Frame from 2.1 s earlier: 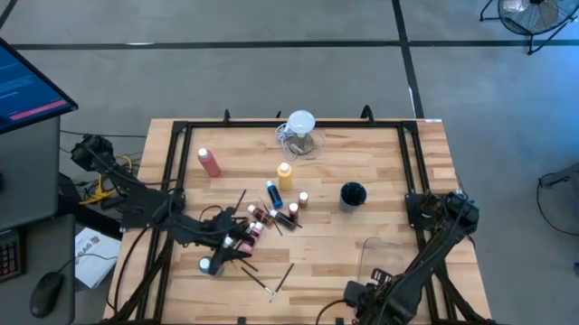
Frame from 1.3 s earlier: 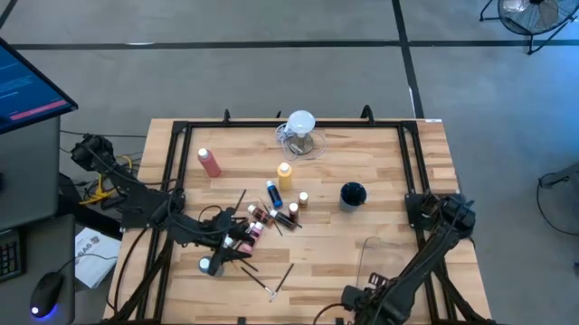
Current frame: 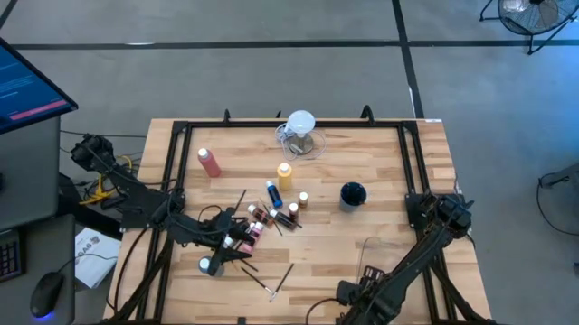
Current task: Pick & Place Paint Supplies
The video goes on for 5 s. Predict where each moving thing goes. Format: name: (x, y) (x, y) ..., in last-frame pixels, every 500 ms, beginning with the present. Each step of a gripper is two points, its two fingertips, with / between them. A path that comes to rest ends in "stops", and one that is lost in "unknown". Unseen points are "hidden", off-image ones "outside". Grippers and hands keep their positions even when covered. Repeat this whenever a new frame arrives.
robot's left gripper: (255, 241)/(252, 255) (255, 241)/(252, 255) (255, 241)/(252, 255) (255, 241)/(252, 255) (258, 237)/(254, 252) (261, 225)/(259, 241) (266, 190)/(268, 205) (257, 206)/(254, 223) (256, 205)/(253, 222) (256, 205)/(254, 222) (247, 196)/(245, 213)
robot's right gripper: (360, 310)/(364, 294) (352, 296)/(356, 282) (343, 289)/(347, 275) (326, 277)/(329, 264) (306, 241)/(313, 231) (315, 197)/(324, 190) (290, 208)/(297, 199) (270, 235)/(270, 223) (290, 220)/(290, 207) (309, 215)/(311, 205) (305, 202)/(308, 194)

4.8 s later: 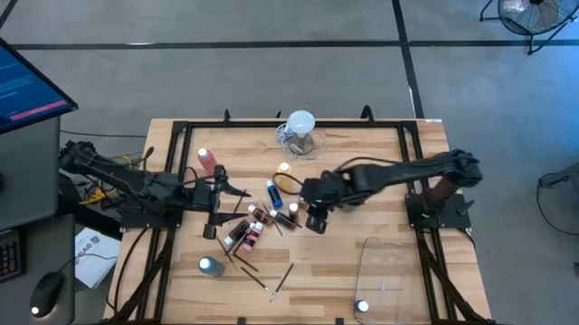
robot's right gripper: (307, 209)/(310, 201) (304, 203)/(309, 192) (299, 203)/(304, 189) (301, 199)/(306, 186) (302, 202)/(307, 189) (298, 201)/(303, 188) (299, 201)/(304, 188) (300, 203)/(305, 190) (301, 202)/(306, 190) (302, 198)/(305, 192) (308, 201)/(311, 195)

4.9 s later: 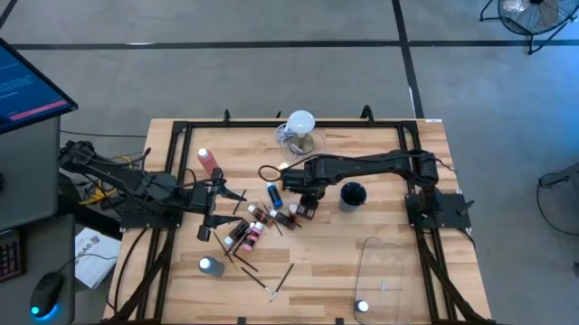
robot's left gripper: (247, 201)/(244, 217) (248, 201)/(244, 217) (247, 200)/(244, 217) (250, 208)/(246, 225) (249, 212)/(245, 229) (248, 204)/(244, 222) stops
robot's right gripper: (309, 201)/(311, 194) (319, 201)/(322, 194) (346, 230)/(350, 222) (369, 276)/(375, 268) (387, 306)/(394, 299) (376, 314)/(382, 307) (374, 315)/(381, 309) (375, 314)/(383, 308) (372, 315)/(379, 310) stops

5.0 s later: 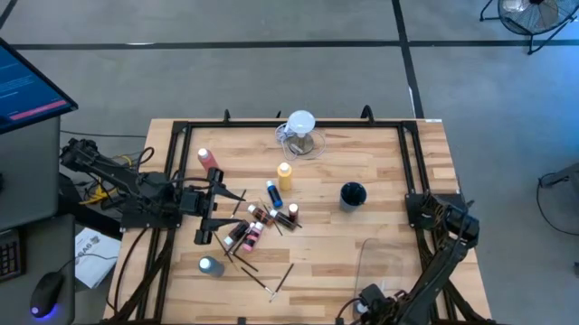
robot's left gripper: (246, 201)/(243, 220) (246, 201)/(243, 220) (246, 201)/(243, 220) (246, 201)/(243, 220) (247, 203)/(243, 221) (244, 226)/(238, 243) (231, 259)/(221, 276) (222, 277)/(211, 294) stops
robot's right gripper: (369, 318)/(379, 311) (367, 318)/(382, 307) (369, 299)/(383, 287) (355, 295)/(367, 279) (325, 265)/(332, 246) (323, 257)/(327, 238) (295, 213)/(298, 195) (297, 198)/(299, 182) (297, 216)/(296, 199) (290, 210)/(291, 193) (289, 217)/(290, 201)

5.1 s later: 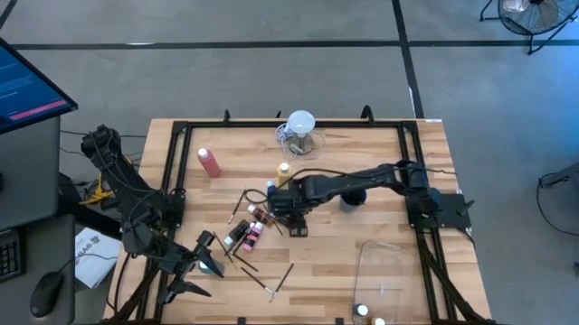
small brown paint bottle: hidden hidden hidden hidden hidden (346, 253) (366, 279) hidden hidden hidden hidden
robot's left gripper: (222, 279)/(211, 296) (223, 278)/(212, 295) (223, 278)/(212, 295) (223, 278)/(212, 295) (224, 275)/(214, 293) (226, 253)/(220, 271) (239, 214)/(237, 232) (243, 204)/(242, 222) stops
robot's right gripper: (292, 218)/(292, 202) (293, 219)/(293, 203) (290, 216)/(291, 201) (291, 212)/(292, 205) (300, 208)/(300, 201) (328, 228)/(330, 219) (368, 282)/(372, 273) (395, 306)/(402, 300) (399, 315)/(406, 309) (396, 316)/(403, 310) (394, 317)/(401, 311)

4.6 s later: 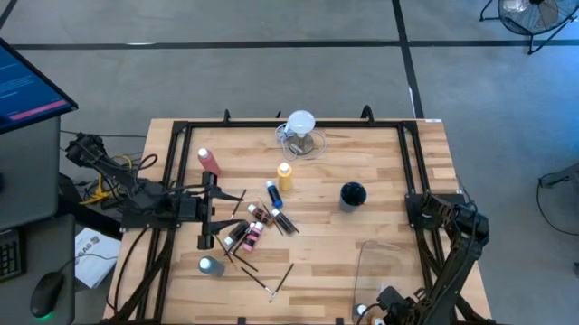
robot's left gripper: (244, 201)/(243, 219) (244, 201)/(243, 219) (244, 201)/(243, 219) (244, 201)/(243, 219) (244, 201)/(243, 219) (244, 201)/(243, 219) (245, 202)/(244, 220) (253, 210)/(252, 227) (254, 233)/(249, 251) (250, 240)/(244, 258) (247, 245)/(240, 263)
robot's right gripper: (395, 318)/(402, 312) (394, 317)/(401, 311) (393, 320)/(401, 313) (391, 321)/(401, 311) (392, 317)/(402, 306) (390, 289)/(400, 277) (355, 237)/(363, 222) (333, 196)/(344, 183) (323, 197)/(333, 185) (293, 266)/(289, 250) (290, 238)/(288, 222)

